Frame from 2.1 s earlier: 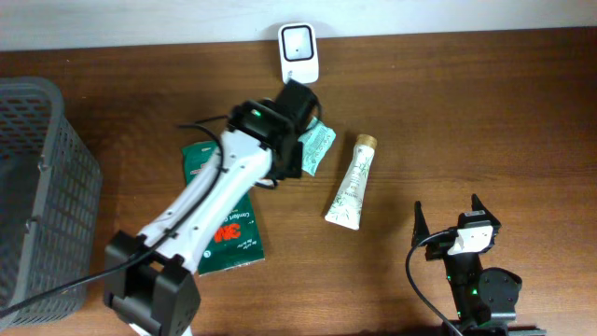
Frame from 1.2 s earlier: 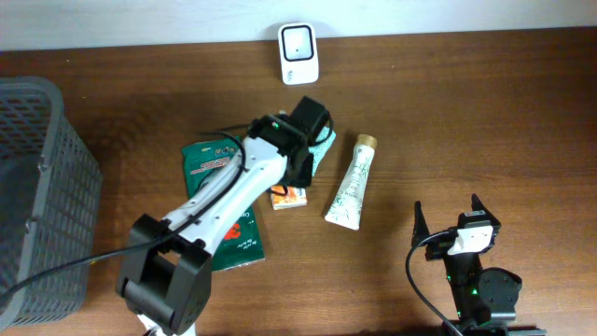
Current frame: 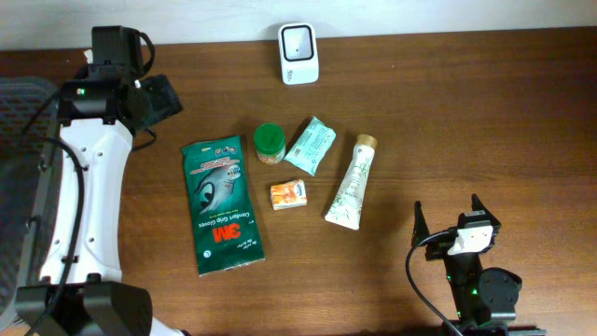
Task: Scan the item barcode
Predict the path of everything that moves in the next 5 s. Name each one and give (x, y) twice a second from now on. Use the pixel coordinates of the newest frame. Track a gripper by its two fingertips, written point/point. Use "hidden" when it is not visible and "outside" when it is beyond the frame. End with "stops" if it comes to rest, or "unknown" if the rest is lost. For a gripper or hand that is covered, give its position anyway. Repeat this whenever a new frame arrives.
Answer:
robot's right gripper: (415, 206)/(466, 199) (415, 206)/(466, 200) (402, 210)/(450, 198) (398, 201)/(448, 182) (384, 150)/(424, 146) (370, 158)/(394, 165) (352, 159)/(379, 166) (356, 165)/(379, 171) (360, 171)/(361, 171) (355, 177)/(355, 177) (353, 181)/(356, 181)

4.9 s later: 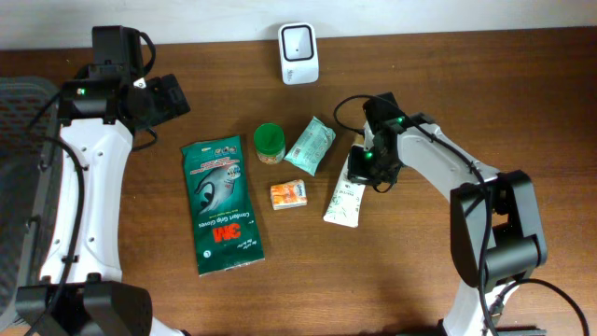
white tube with gold cap: (350, 182) (351, 184) (351, 184) (369, 182) (387, 179) (403, 178) (402, 179) (384, 172) (373, 169) stops
robot's right gripper: (354, 180)/(354, 180) (344, 166)/(372, 172) (344, 173)/(370, 179) (345, 176)/(371, 181) (369, 182)/(375, 183) (405, 168)/(409, 168) (397, 172)/(401, 171) (367, 168)/(374, 168) (368, 156)/(399, 155) (331, 170)/(363, 166) (340, 180)/(376, 176)

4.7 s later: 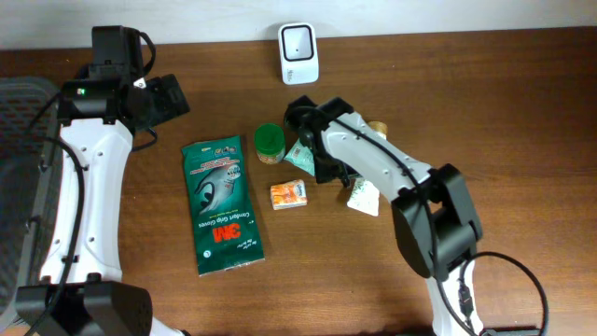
white tube with gold cap: (369, 170) (374, 170) (379, 170) (384, 170) (384, 171) (383, 172) (382, 174) (382, 174) (382, 173) (382, 169) (387, 149)
robot's right gripper: (336, 177)/(369, 172) (344, 183)/(380, 181) (371, 189)/(394, 189) (385, 188)/(385, 188) (366, 167)/(366, 167) (383, 184)/(387, 185) (394, 173)/(416, 180) (385, 170)/(408, 171) (380, 175)/(395, 176) (380, 176)/(380, 176) (387, 151)/(387, 151)

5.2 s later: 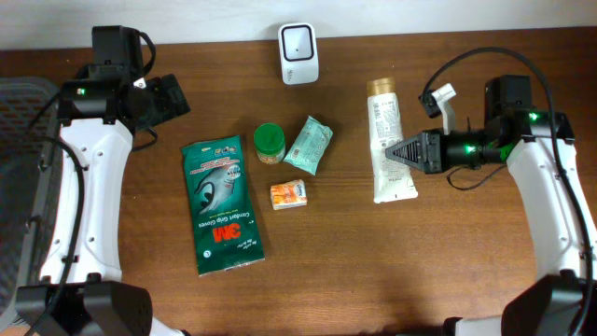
white tube with gold cap: (389, 143) (387, 135) (380, 69) (344, 40) (325, 38) (319, 43) (340, 48) (405, 70) (440, 126) (466, 161) (475, 169)
robot's right gripper: (385, 151)/(386, 151) (386, 150)/(386, 150) (373, 80)/(373, 79) (341, 36)/(341, 36) (335, 40)/(335, 40) (333, 50)/(334, 50) (331, 50)/(331, 50) (423, 92)/(423, 92) (467, 154)/(467, 154) (464, 166)/(482, 175) (406, 109)/(427, 118)

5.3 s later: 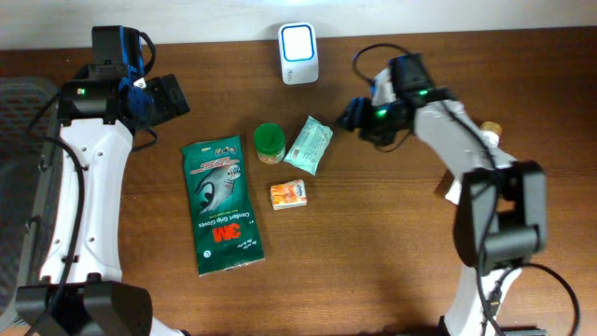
light teal wipes packet: (309, 146) (304, 146) (310, 147) (346, 146) (370, 146) (370, 146) (368, 148) (367, 150) (379, 151) (391, 154) (399, 159)
robot's right gripper: (337, 123)/(357, 133) (309, 138)/(322, 145) (316, 141)/(316, 142) (375, 106)/(375, 106) (372, 121)/(389, 121) (357, 128)/(379, 124) (370, 130)/(388, 131) (365, 141)/(377, 142) (369, 148)/(369, 148) (398, 142)/(398, 142) (395, 148)/(398, 147)

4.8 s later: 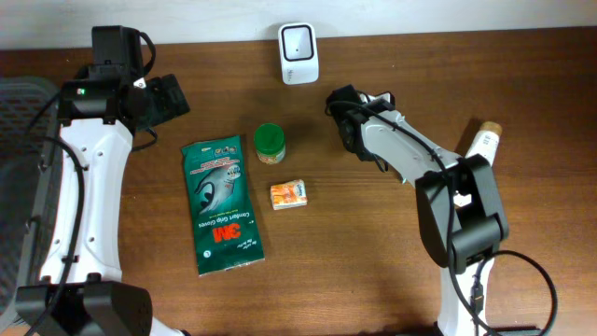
light teal wipes packet: (399, 157) (391, 159) (386, 159) (386, 159) (383, 160) (378, 162) (398, 131) (385, 83) (336, 21) (310, 4) (287, 4)
robot's right gripper: (402, 144)/(402, 144) (367, 159)/(378, 155) (379, 141)/(396, 142) (391, 151)/(406, 156) (381, 151)/(390, 154) (383, 155)/(383, 155) (415, 113)/(416, 113) (381, 101)/(381, 101) (332, 9)/(333, 9) outside (301, 14)/(301, 14)

